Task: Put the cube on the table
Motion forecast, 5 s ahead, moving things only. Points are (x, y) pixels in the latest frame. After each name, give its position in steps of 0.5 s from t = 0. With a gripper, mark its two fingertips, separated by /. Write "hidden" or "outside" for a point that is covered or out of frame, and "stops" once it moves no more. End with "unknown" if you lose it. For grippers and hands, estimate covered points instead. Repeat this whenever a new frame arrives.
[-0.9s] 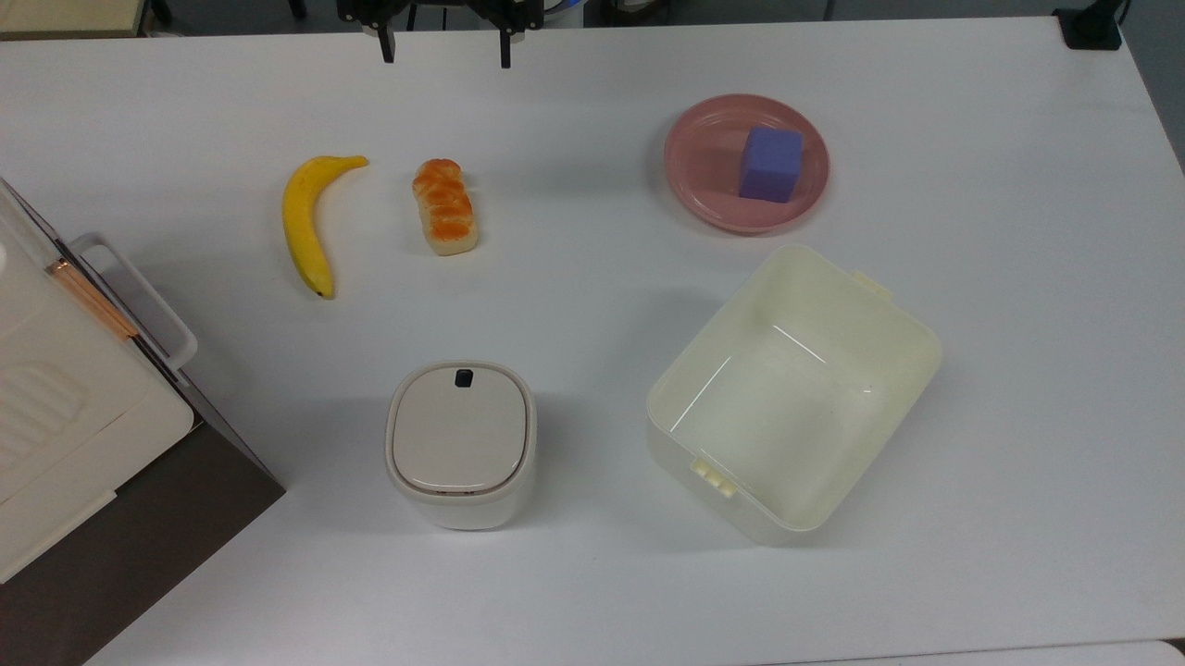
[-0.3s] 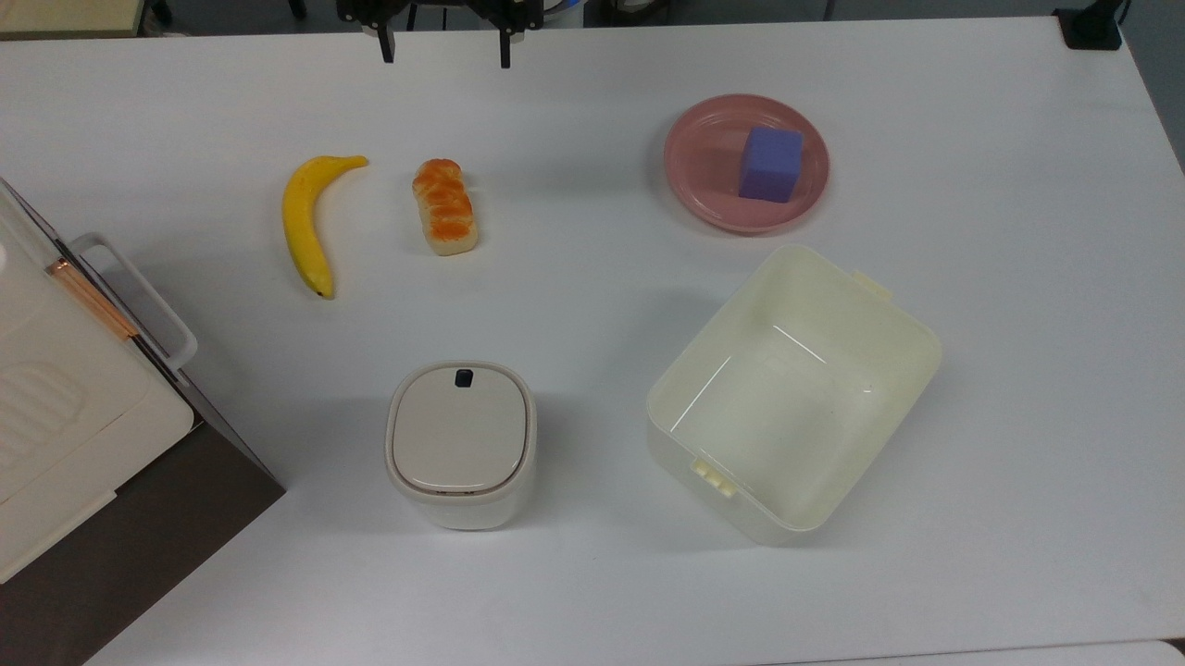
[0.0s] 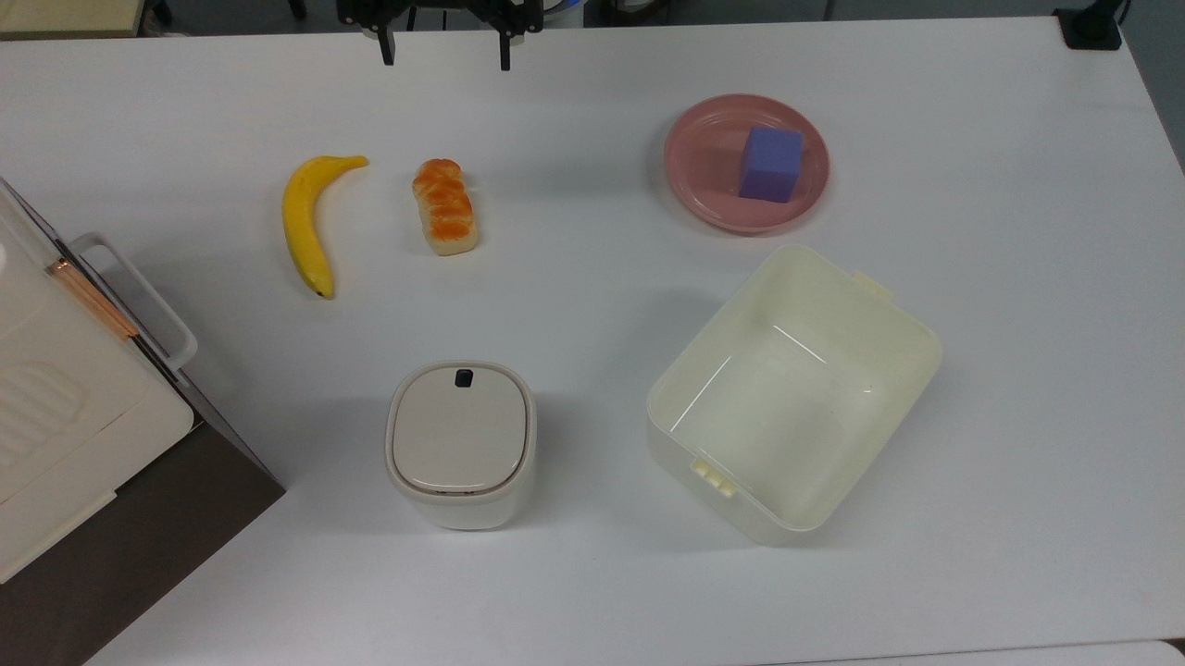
purple cube: (770, 165) (770, 165) (770, 165) (770, 165) (770, 165) (770, 165) (770, 165) (770, 165) (774, 166) (732, 169) (635, 196)
gripper: (397, 59)/(501, 65) (467, 80)/(568, 78) (595, 85)/(691, 81) (701, 119)/(787, 123) (728, 136)/(805, 140) (736, 154)/(810, 156) (740, 152)/(812, 154) (742, 155)/(809, 156) (755, 159)/(797, 160) (729, 143)/(774, 144) (603, 193)/(649, 194)

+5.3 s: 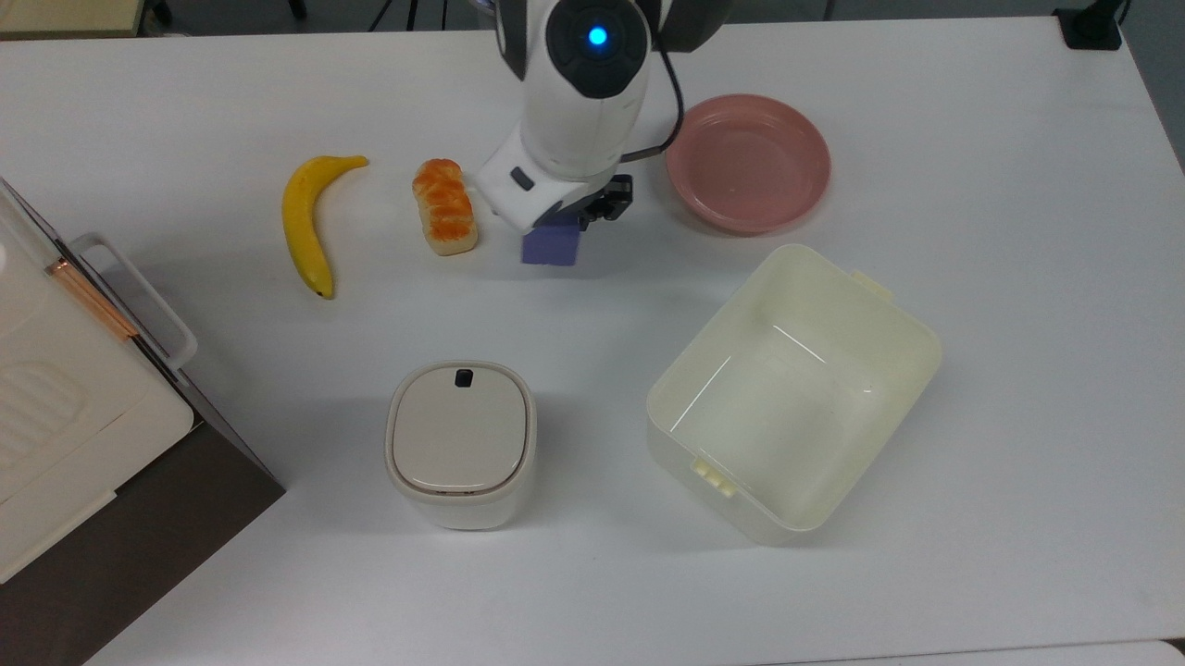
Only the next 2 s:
purple cube: (552, 228) (493, 273) stops
gripper: (531, 216)/(583, 219) (491, 216)/(574, 221) (470, 114)/(565, 124) (436, 52)/(536, 61) (439, 48)/(539, 55)

